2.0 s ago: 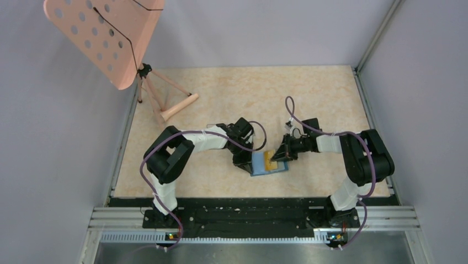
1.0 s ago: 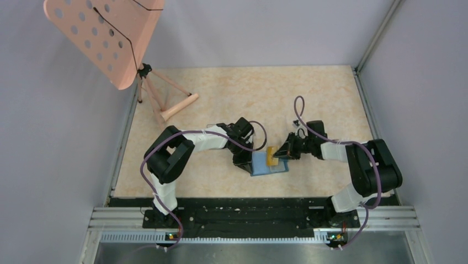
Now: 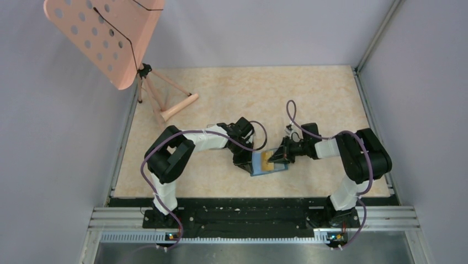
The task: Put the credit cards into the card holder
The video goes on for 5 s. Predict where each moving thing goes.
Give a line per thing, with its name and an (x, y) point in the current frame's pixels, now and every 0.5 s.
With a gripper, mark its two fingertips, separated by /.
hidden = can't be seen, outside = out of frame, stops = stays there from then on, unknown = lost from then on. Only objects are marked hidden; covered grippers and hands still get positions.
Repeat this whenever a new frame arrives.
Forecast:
blue card holder: (269, 162) (269, 161) (269, 161) (269, 161) (268, 161) (270, 163) (270, 162) (272, 165) (273, 168) stops
gold credit card: (268, 161) (266, 161) (266, 161) (261, 162) (261, 161) (263, 163) (264, 163) (265, 166) (266, 168) stops
robot's left gripper: (252, 172)/(252, 172) (252, 172)/(252, 172) (253, 172)/(253, 172) (253, 172)/(253, 172) (250, 170)/(254, 170) (242, 147)/(256, 148) (233, 145)/(246, 144) (230, 140)/(241, 136) (235, 139)/(244, 136) (237, 141)/(244, 139) (243, 143)/(250, 141)
robot's right gripper: (268, 161)/(268, 161) (264, 159)/(269, 160) (265, 159)/(274, 159) (262, 160)/(265, 160) (263, 161)/(267, 162) (261, 155)/(269, 155) (257, 147)/(263, 148) (259, 153)/(265, 154) (253, 136)/(259, 137) (259, 149)/(266, 151) (262, 156)/(270, 158)

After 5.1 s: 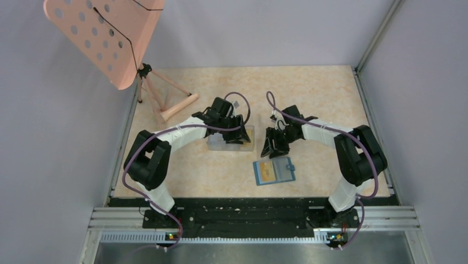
robot's left gripper: (243, 143)/(250, 141) (224, 133)/(232, 130) (205, 138)/(214, 135) (219, 145)/(222, 144) (218, 142)/(226, 139) (207, 144)/(215, 141) (216, 148)/(223, 146) (214, 144)/(222, 141) (217, 146)/(218, 145) (219, 145)/(219, 145) (213, 145)/(219, 142)
robot's right gripper: (262, 156)/(269, 157) (253, 130)/(260, 131) (235, 132)/(240, 133) (232, 140)/(236, 141) (232, 142)/(235, 143) (229, 140)/(231, 141) (224, 142)/(225, 143) (224, 140)/(229, 140) (232, 141)/(238, 141) (230, 143)/(231, 143) (228, 144)/(232, 144)

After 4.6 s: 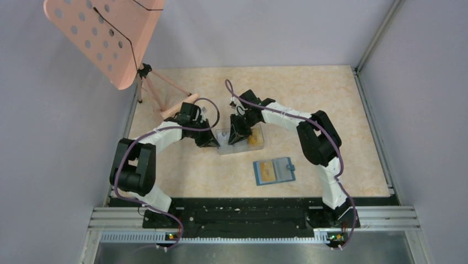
robot's left gripper: (218, 145)/(218, 145) (212, 143)/(218, 141) (212, 147)/(217, 145) (213, 148)/(218, 145) (215, 147)/(217, 146) (216, 147)/(218, 146) (216, 147)/(218, 146) (216, 147)/(218, 147) (217, 147)/(217, 147) (216, 146)/(220, 145) (217, 137)/(221, 135)

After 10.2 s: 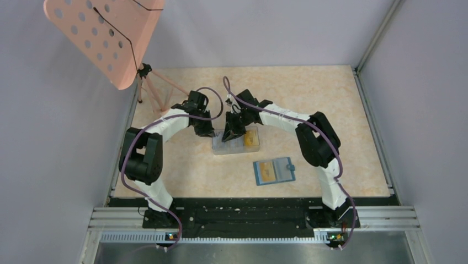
silver credit card: (235, 139) (235, 140) (236, 140) (237, 141) (237, 139) (239, 131) (241, 126) (252, 135) (266, 159) (269, 172) (269, 172)
robot's left gripper: (213, 136)/(215, 136) (213, 136)/(214, 136) (214, 137)/(216, 136) (214, 135)/(218, 133) (212, 123)/(219, 120) (227, 127)/(233, 123) (240, 125)/(241, 123) (247, 129)/(247, 129) (271, 156)/(271, 156) (268, 172)/(268, 172) (270, 171)/(270, 171)
robot's right gripper: (222, 141)/(223, 141) (221, 143)/(222, 144) (218, 140)/(219, 141) (221, 143)/(221, 143) (222, 139)/(222, 139) (243, 120)/(243, 120) (246, 128)/(246, 128) (256, 131)/(258, 132) (289, 156)/(297, 161) (289, 169)/(297, 175) (285, 173)/(293, 179)

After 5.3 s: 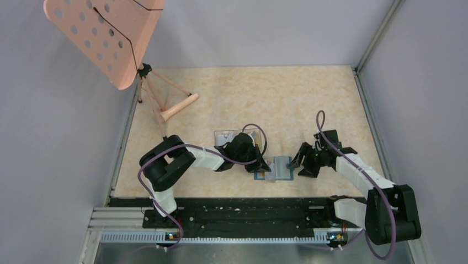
robot's left gripper: (270, 169)/(270, 169) (271, 166)/(271, 166) (273, 161)/(273, 161) (270, 163)/(270, 163) (275, 164)/(275, 164) (275, 164)/(275, 164) (274, 167)/(274, 167) (277, 167)/(277, 167) (271, 171)/(279, 171) (269, 167)/(281, 168) (265, 169)/(276, 171)

